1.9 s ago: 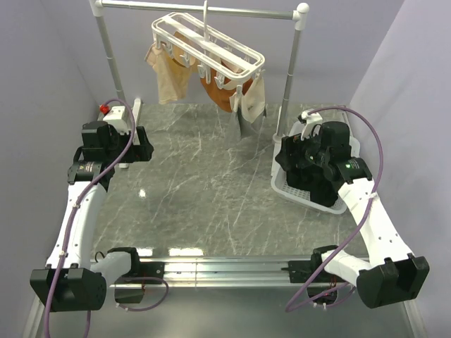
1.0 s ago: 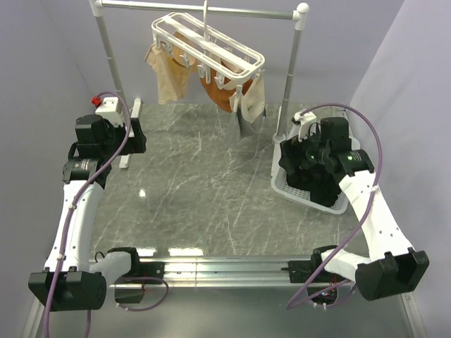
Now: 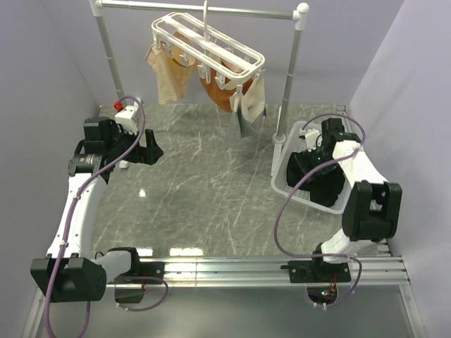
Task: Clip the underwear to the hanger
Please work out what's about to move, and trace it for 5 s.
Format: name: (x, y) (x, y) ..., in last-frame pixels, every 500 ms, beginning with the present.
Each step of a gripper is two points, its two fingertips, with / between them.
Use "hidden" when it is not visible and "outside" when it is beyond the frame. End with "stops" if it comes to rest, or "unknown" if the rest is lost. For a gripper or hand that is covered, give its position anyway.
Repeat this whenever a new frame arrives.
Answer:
black underwear: (315, 180) (316, 178) (317, 179) (309, 156) (271, 155) (233, 173) (205, 191) (197, 196) (196, 198) (198, 204) (200, 199)
robot's left gripper: (141, 147)/(162, 152) (143, 151)/(164, 156) (144, 152)/(165, 157) (135, 151)/(158, 154) (121, 147)/(145, 146) (119, 145)/(142, 142) (121, 153)/(144, 150) (132, 160)/(153, 162) (150, 181)/(165, 182) (168, 186)/(170, 186) (203, 160)/(208, 161)
robot's right gripper: (307, 181)/(326, 171) (306, 184)/(322, 176) (315, 180)/(315, 180) (315, 142)/(315, 142) (270, 139)/(270, 139) (231, 166)/(231, 166) (197, 176)/(204, 175) (199, 175)/(210, 171) (215, 197)/(216, 197) (216, 215)/(216, 215) (210, 202)/(213, 200)

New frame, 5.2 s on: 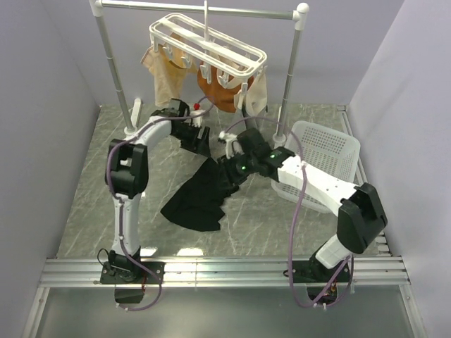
robot's left gripper: (199, 153)/(210, 156) (163, 189)/(178, 195) (163, 208)/(168, 210) (165, 180)/(171, 183) (165, 177)/(172, 183) (169, 183)/(175, 187) (170, 188)/(170, 188) (157, 177)/(163, 182) (157, 187)/(168, 189) (168, 185)/(172, 185) (169, 183)/(169, 183)
robot's right gripper: (217, 187)/(223, 184) (220, 177)/(226, 174) (223, 183)/(223, 183) (224, 203)/(225, 202) (233, 182)/(237, 181) (230, 185)/(235, 184) (236, 182)/(236, 182) (240, 178)/(240, 178) (240, 181)/(240, 181) (239, 180)/(244, 180) (235, 174)/(240, 173)

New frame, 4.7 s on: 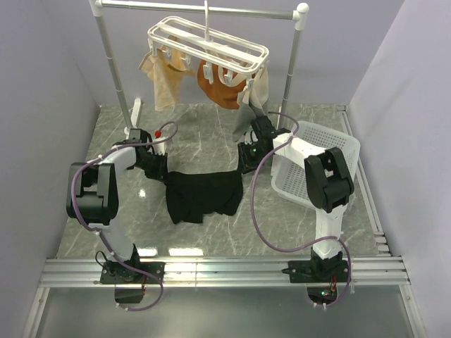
black underwear: (203, 194) (203, 195) (203, 195) (202, 197) (210, 176) (210, 185) (206, 197) stops
robot's left gripper: (170, 182)/(170, 182) (170, 183)/(170, 183) (168, 183)/(168, 183) (168, 184)/(168, 184) (166, 169)/(166, 169) (171, 180)/(171, 180) (164, 184)/(165, 185) (161, 180)/(170, 184) (165, 170)/(173, 175) (174, 178)/(179, 183) (173, 183)/(173, 183)
robot's right gripper: (238, 173)/(243, 173) (233, 177)/(241, 177) (238, 177)/(245, 178) (236, 181)/(236, 181) (249, 170)/(249, 170) (255, 162)/(255, 162) (238, 184)/(238, 184) (233, 175)/(233, 175) stops

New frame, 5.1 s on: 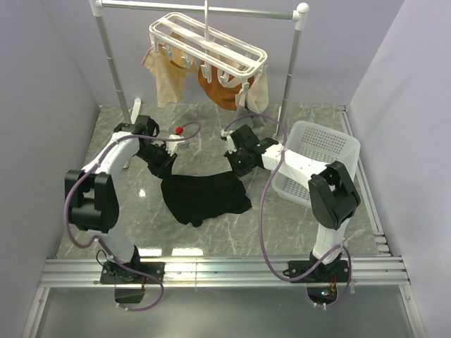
black underwear: (204, 196) (197, 199) (197, 199) (195, 200) (206, 190) (217, 169) (212, 189) (205, 198) stops
beige underwear: (168, 72) (168, 74) (160, 85) (161, 90) (161, 87) (165, 78) (169, 71) (176, 65) (178, 58) (175, 70) (164, 72)
grey underwear with cream waistband: (251, 104) (256, 99) (254, 94) (256, 90) (259, 94) (255, 101) (249, 107) (239, 112) (233, 110) (244, 109) (254, 110)
robot's left gripper: (171, 180)/(171, 180) (162, 190)/(162, 190) (167, 193)/(167, 193) (168, 189)/(168, 189) (170, 176)/(170, 176) (164, 167)/(164, 167) (160, 194)/(160, 194) (159, 184)/(159, 184) (162, 178)/(164, 179) (152, 162)/(166, 171) (143, 138)/(163, 151)
robot's right gripper: (235, 176)/(235, 176) (233, 169)/(239, 168) (223, 172)/(229, 172) (220, 178)/(220, 178) (238, 166)/(238, 166) (260, 148)/(260, 148) (256, 172)/(256, 172) (237, 170)/(237, 170) (237, 170)/(237, 170) (239, 162)/(248, 160) (259, 154)/(273, 153)

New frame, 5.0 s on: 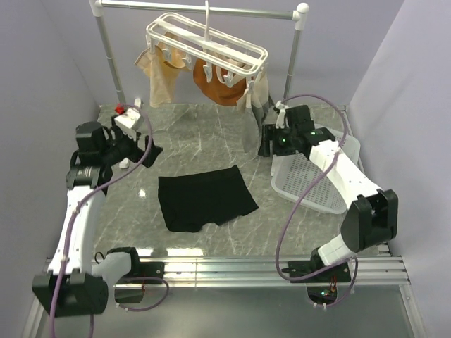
beige underwear: (163, 72) (168, 79) (163, 78) (169, 77) (169, 74) (174, 71) (173, 68) (173, 71) (171, 71) (175, 73) (178, 74)
robot's left gripper: (141, 134)/(161, 148) (138, 101)/(161, 112) (155, 73)/(176, 84) (160, 60)/(177, 68) (168, 55)/(179, 59) (179, 61)/(179, 61) (167, 63)/(179, 68) (156, 57)/(176, 66) (163, 51)/(177, 57) (168, 52)/(179, 56) (174, 50)/(177, 52)
robot's right gripper: (260, 153)/(275, 152) (292, 118)/(313, 120) (267, 100)/(288, 91) (250, 93)/(269, 77) (234, 95)/(250, 80) (222, 88)/(236, 77) (212, 88)/(226, 80) (215, 86)/(230, 79) (216, 88)/(231, 81) stops

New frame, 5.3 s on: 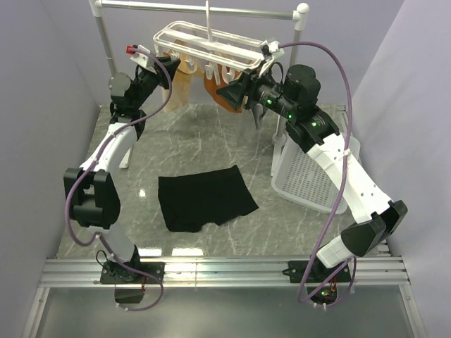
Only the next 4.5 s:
white clip hanger: (211, 47) (212, 47) (213, 48) (214, 48) (214, 50) (214, 50) (214, 49) (217, 46) (222, 45) (224, 46)
beige underwear: (179, 75) (168, 98) (168, 110) (174, 117) (177, 121) (176, 120) (175, 117) (174, 110) (175, 107) (174, 106)
rust-orange underwear: (228, 85) (218, 84) (213, 80) (212, 79) (213, 82) (216, 79) (216, 79) (219, 74) (227, 75) (229, 75)
grey underwear with cream waistband: (258, 106) (263, 101) (266, 90) (266, 81) (266, 80) (265, 80) (263, 78) (265, 75) (270, 79) (271, 82)
robot's left gripper: (177, 58)/(180, 60) (183, 65)/(186, 67) (185, 78)/(188, 80) (187, 82)/(189, 85) (189, 84)/(191, 86) (188, 85)/(191, 90) (177, 99)/(188, 110) (161, 157)/(173, 158) (153, 191)/(172, 184) (160, 191)/(180, 185)
robot's right gripper: (217, 90)/(228, 83) (204, 91)/(216, 85) (194, 89)/(206, 87) (184, 85)/(196, 86) (182, 82)/(193, 83) (186, 81)/(187, 81) (188, 79)/(188, 79) (188, 78)/(189, 78) (190, 75)/(191, 75) (191, 75)/(191, 75)

